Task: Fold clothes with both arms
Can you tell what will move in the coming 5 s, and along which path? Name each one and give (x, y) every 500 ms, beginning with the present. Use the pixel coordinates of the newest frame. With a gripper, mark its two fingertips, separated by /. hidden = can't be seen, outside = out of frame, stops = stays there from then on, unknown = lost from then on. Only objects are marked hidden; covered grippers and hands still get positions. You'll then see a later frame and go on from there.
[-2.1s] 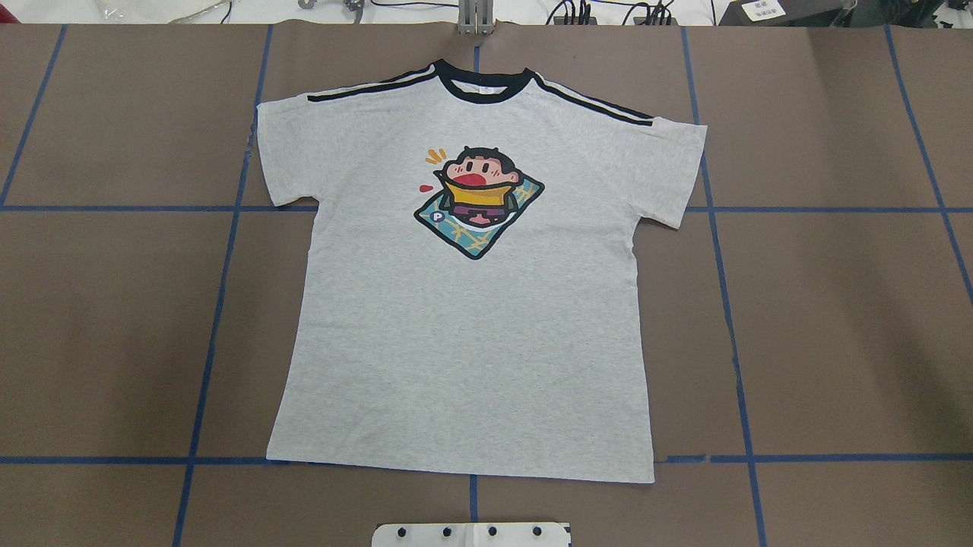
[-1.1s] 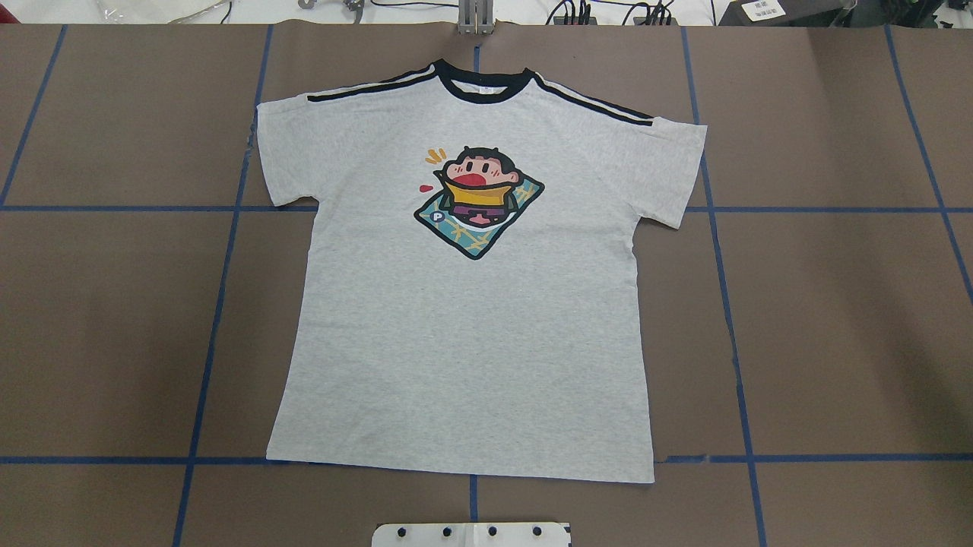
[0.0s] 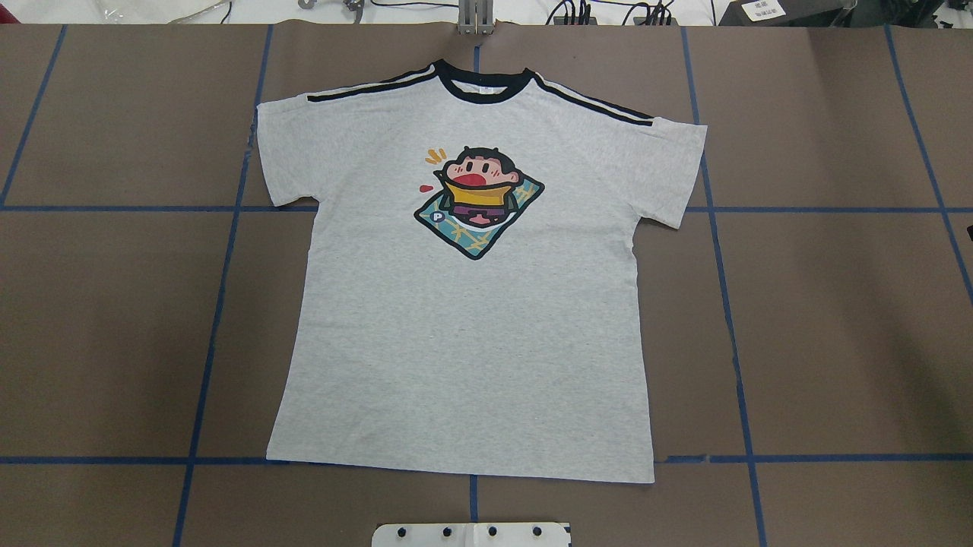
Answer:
robot's left gripper: outside outside outside outside outside outside outside outside outside outside outside/(14, 120)
robot's right gripper: outside (849, 194)/(909, 194) (739, 134)/(791, 139) (692, 113)/(738, 124) (681, 115)/(724, 128) (691, 127)/(708, 132) (681, 118)/(681, 118) (578, 117)/(579, 118) (556, 114)/(556, 114) (567, 101)/(568, 102) (547, 98)/(578, 111)

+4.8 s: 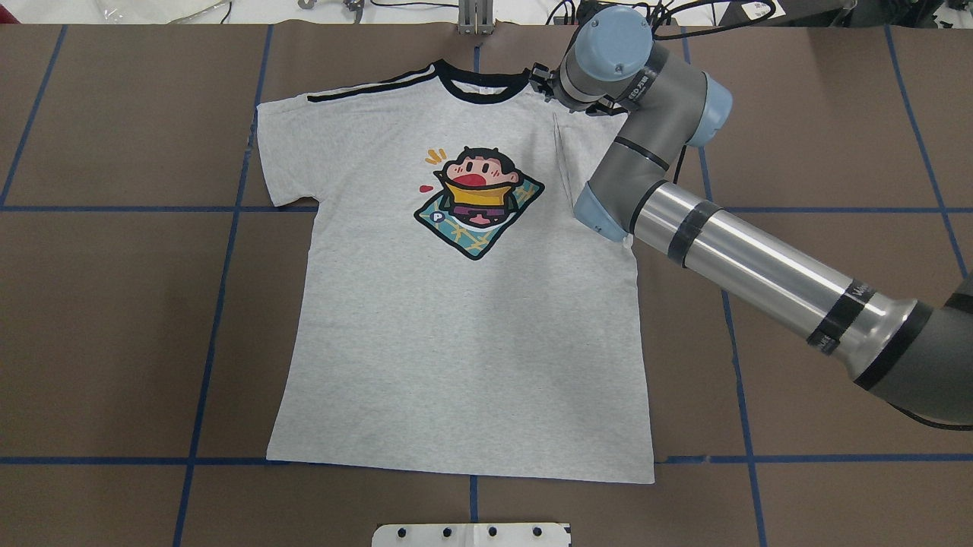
robot's left gripper: outside (73, 121)/(124, 120) (164, 104)/(210, 100) (195, 84)/(238, 82) (242, 99)/(276, 97) (258, 109)/(282, 108) (259, 114)/(280, 113) (257, 111)/(277, 110) (256, 111)/(276, 110) (260, 112)/(274, 112) (274, 108)/(274, 108)
robot's right gripper: (551, 98)/(571, 107) (566, 103)/(615, 125) (651, 137)/(702, 164) (707, 143)/(757, 173) (725, 147)/(775, 177) stops

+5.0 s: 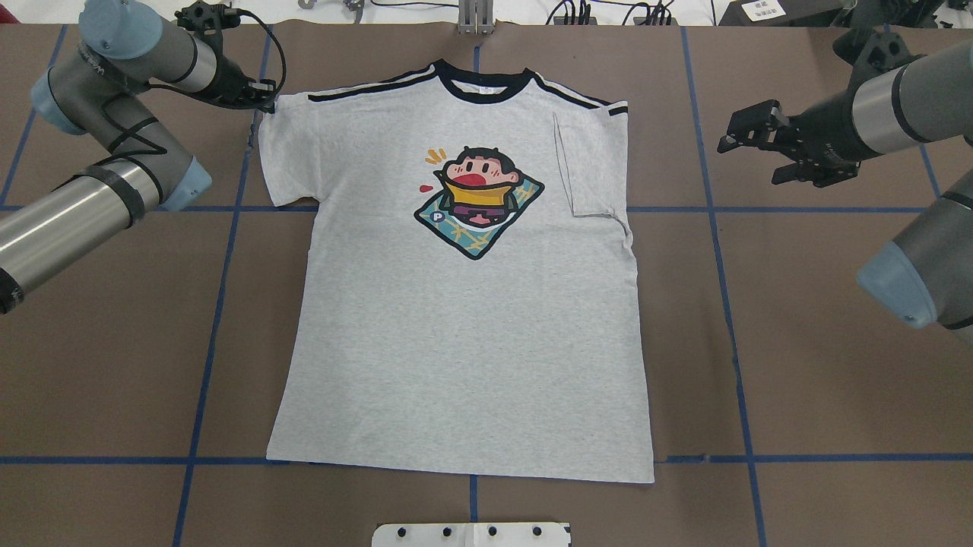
robot's left gripper: (273, 108)/(274, 108) (318, 76)/(319, 76) (368, 73)/(368, 73) (372, 71)/(381, 68) (353, 85)/(389, 74) (323, 134)/(358, 123) (295, 158)/(330, 148) (289, 162)/(325, 151) (285, 163)/(321, 153) stops
robot's right gripper: (722, 148)/(772, 176) (723, 148)/(773, 176) (726, 149)/(776, 178) (727, 146)/(777, 175) (703, 146)/(753, 179) (631, 252)/(684, 284) (589, 369)/(637, 400) (604, 431)/(651, 464) (619, 454)/(664, 488) (630, 467)/(655, 486) (640, 471)/(653, 481)

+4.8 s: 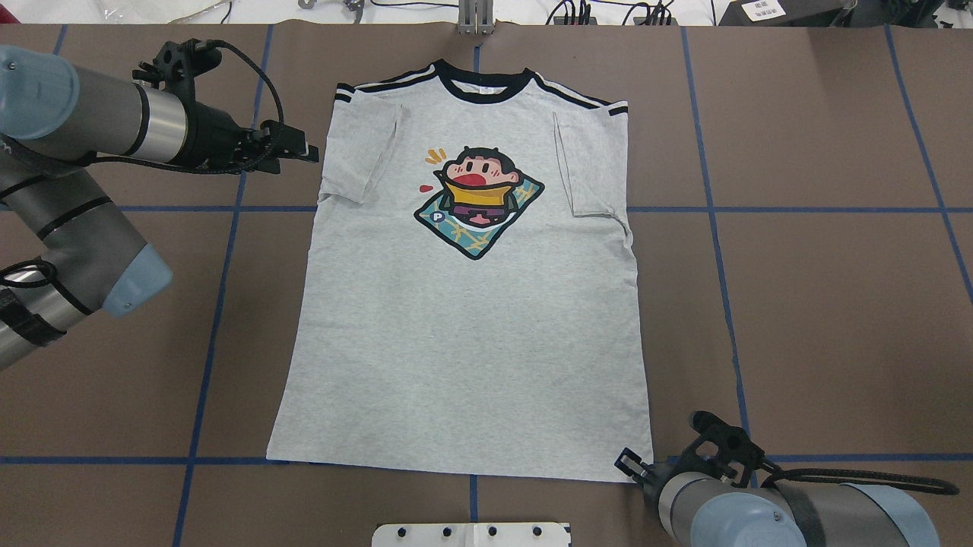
grey cartoon T-shirt: (471, 284) (471, 284) (471, 284) (471, 284) (471, 284) (471, 284) (471, 284) (471, 284) (481, 307) (485, 307) (484, 249)
robot's left gripper: (281, 167)/(317, 157) (289, 193)/(325, 179) (262, 299)/(302, 285) (236, 390)/(282, 376) (240, 457)/(299, 436) (248, 462)/(299, 444) (266, 457)/(284, 450) (278, 453)/(278, 453) (296, 477)/(297, 477) (298, 454)/(299, 453) (305, 273)/(306, 273)
robot's right gripper: (633, 468)/(655, 485) (649, 477)/(650, 478) (648, 477)/(648, 478) (647, 477)/(647, 477) (647, 477)/(648, 477) (648, 477)/(649, 478) (648, 477)/(649, 477) (648, 477)/(648, 477) (673, 491)/(674, 492) (679, 448)/(680, 449) (634, 295)/(635, 296)

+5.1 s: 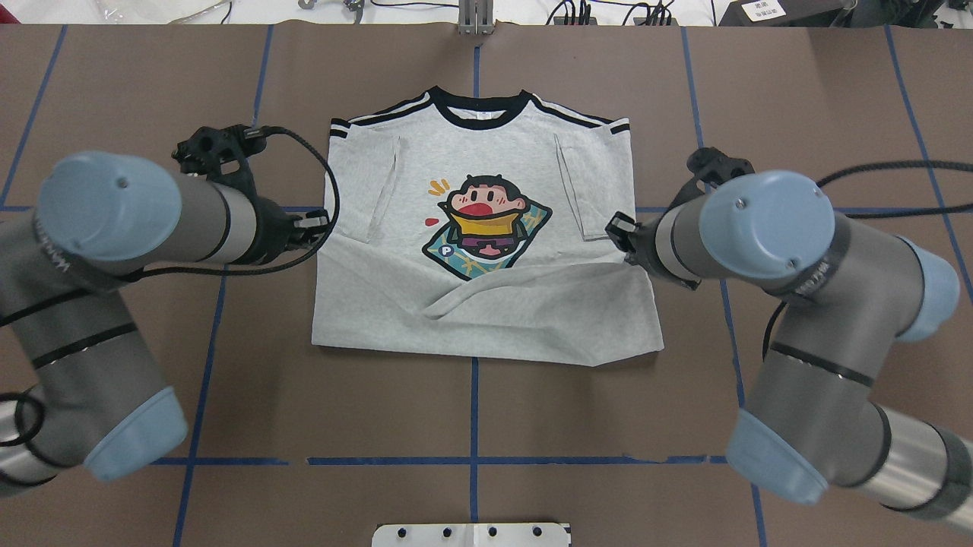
grey cartoon T-shirt: (483, 234) (481, 215) (479, 203) (479, 195) stops
robot's left gripper: (314, 242)/(315, 242) (320, 164)/(320, 164) (317, 138)/(318, 138) (314, 125)/(314, 125) (315, 124)/(316, 124) (306, 121)/(309, 120) (273, 98)/(298, 95) stops
robot's right gripper: (632, 261)/(632, 262) (626, 185)/(627, 185) (631, 147)/(632, 147) (643, 137)/(644, 137) (642, 119)/(643, 119) (630, 109)/(636, 113) (595, 109)/(633, 137) (623, 193)/(665, 227) (629, 231)/(669, 267) (626, 246)/(663, 280) (628, 256)/(648, 275)

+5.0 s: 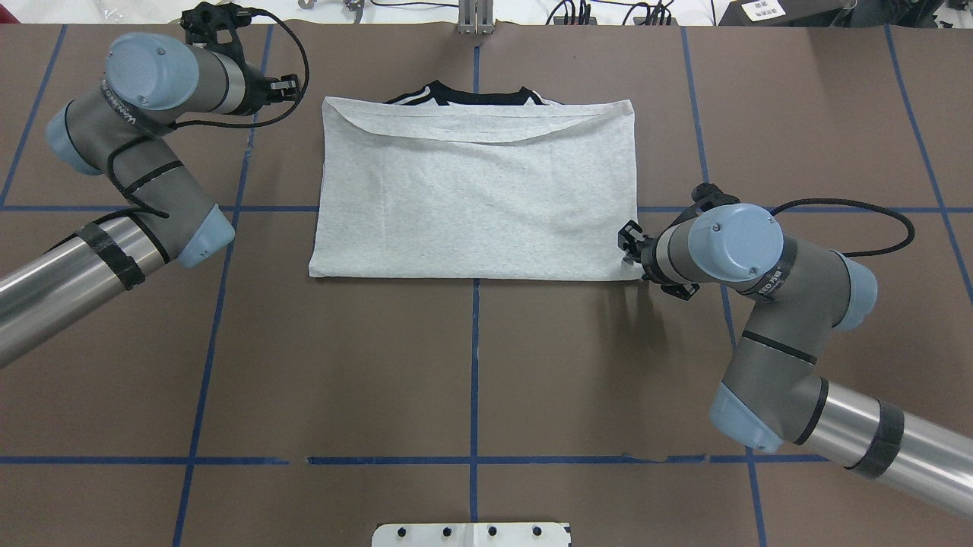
grey cartoon T-shirt: (477, 188) (477, 190) (518, 245) (560, 322) (572, 356) (572, 359) (572, 359) (572, 359) (572, 359) (525, 333) (480, 299)
robot's left gripper: (269, 99)/(297, 96) (270, 100)/(297, 96) (290, 109)/(319, 106) (309, 177)/(349, 163) (336, 272)/(380, 252) (337, 318)/(385, 290) (348, 353)/(397, 324) (354, 356)/(393, 334) (359, 347)/(381, 334) (346, 288)/(346, 288) (341, 168)/(341, 167)
robot's right gripper: (628, 255)/(649, 276) (636, 267)/(637, 268) (667, 331)/(669, 332) (673, 478)/(674, 480) outside (619, 412)/(669, 460) (647, 262)/(699, 319) (664, 232)/(716, 285) (663, 227)/(715, 280) stops

